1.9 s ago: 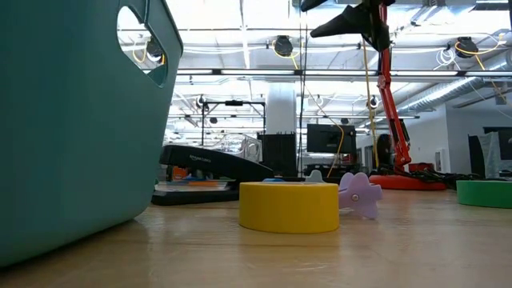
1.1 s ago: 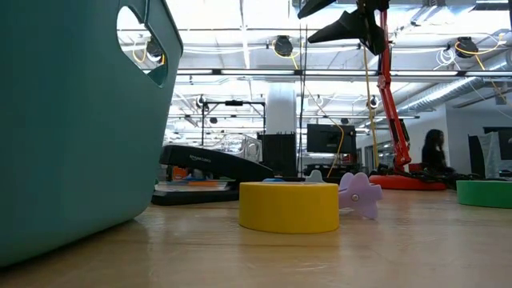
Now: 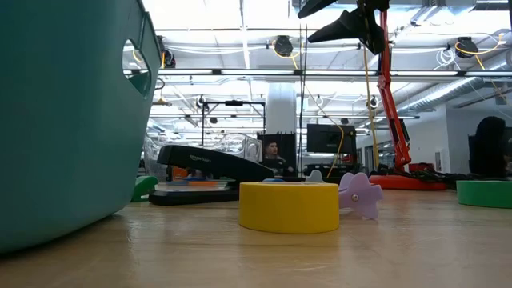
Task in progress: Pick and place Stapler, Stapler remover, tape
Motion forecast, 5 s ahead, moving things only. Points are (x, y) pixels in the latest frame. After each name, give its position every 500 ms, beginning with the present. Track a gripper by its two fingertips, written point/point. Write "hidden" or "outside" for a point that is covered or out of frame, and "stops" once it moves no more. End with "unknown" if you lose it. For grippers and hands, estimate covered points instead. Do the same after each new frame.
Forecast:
black stapler: (211, 175) (211, 175) (211, 175) (211, 175) (210, 175) (208, 175) (214, 122) hidden hidden hidden hidden
left gripper: outside outside outside (210, 149)/(218, 145) (207, 165)/(214, 159) (205, 189)/(210, 184) (212, 141)/(216, 137) outside outside outside outside
right gripper: (308, 41)/(298, 17) (308, 41)/(298, 17) (328, 49)/(317, 25) (347, 58)/(336, 34) (352, 56)/(342, 32) (352, 53)/(342, 29) (353, 53)/(345, 29) (352, 49)/(346, 24) (350, 42)/(346, 17) (347, 36)/(346, 10) (349, 34)/(348, 6)

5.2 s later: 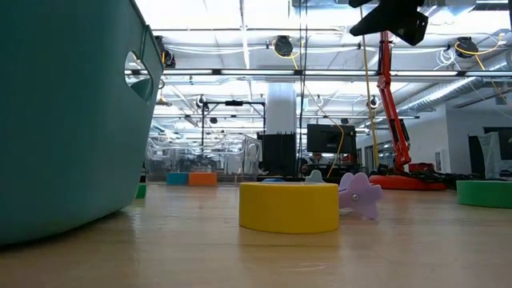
green tape roll: (488, 194) (488, 194) (488, 194) (488, 194) (488, 194) (472, 181) (449, 164) (430, 149) hidden hidden hidden
right gripper: (350, 33)/(349, 5) (350, 33)/(349, 5) (350, 34)/(350, 6) (421, 72)/(416, 45) (468, 156)/(464, 140) (461, 173)/(459, 162) (436, 160)/(439, 153) (415, 150)/(421, 145) outside outside outside

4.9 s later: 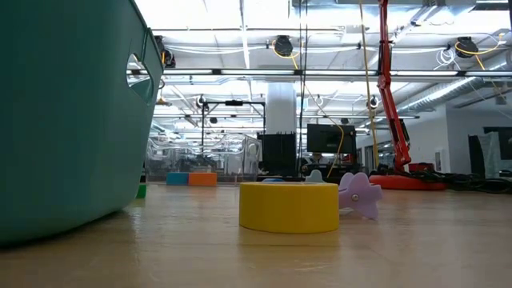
green tape roll: hidden hidden hidden hidden hidden (238, 39) (237, 128) (233, 160) (235, 175) (236, 180) (236, 180)
left gripper: outside outside outside outside outside (230, 52)/(234, 47) (226, 138)/(231, 133) (221, 165)/(226, 163) (217, 167)/(231, 165) (223, 121)/(238, 116) (230, 79)/(242, 70)

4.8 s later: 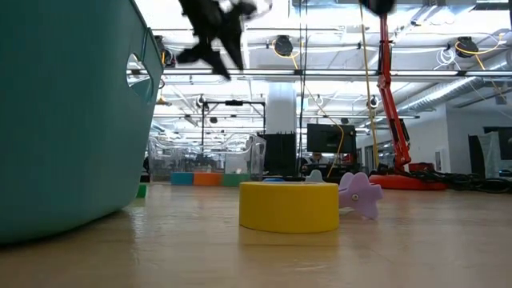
gray flower-shaped staple remover: (322, 188) (322, 188) (322, 188) (323, 187) (328, 165) (338, 134) hidden hidden hidden hidden hidden
left gripper: (230, 79)/(242, 70) outside outside outside outside outside outside outside outside outside (301, 133)/(284, 124)
right gripper: (381, 17)/(373, 11) (330, 146)/(326, 138) (335, 180)/(328, 172) (332, 199)/(325, 194) (336, 176)/(331, 172) (345, 145)/(339, 141) outside outside outside outside (428, 25)/(437, 22)

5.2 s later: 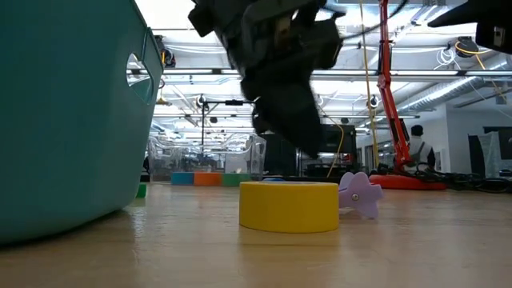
left gripper: (316, 158)/(298, 149) (339, 176)/(314, 166) (344, 191)/(323, 182) (345, 198)/(337, 193) (346, 194)/(339, 190) outside outside outside outside outside outside

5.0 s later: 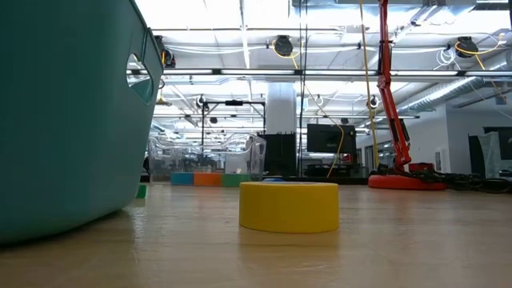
left gripper: outside outside outside outside outside outside (242, 11)/(235, 9) (242, 86)/(245, 79) (260, 153)/(260, 145) (277, 182)/(270, 174) (271, 205)/(268, 197)
right gripper: outside outside outside outside outside outside outside (399, 38)/(391, 14) (412, 59)/(403, 39) (424, 81)/(415, 63) (422, 80)/(413, 61)

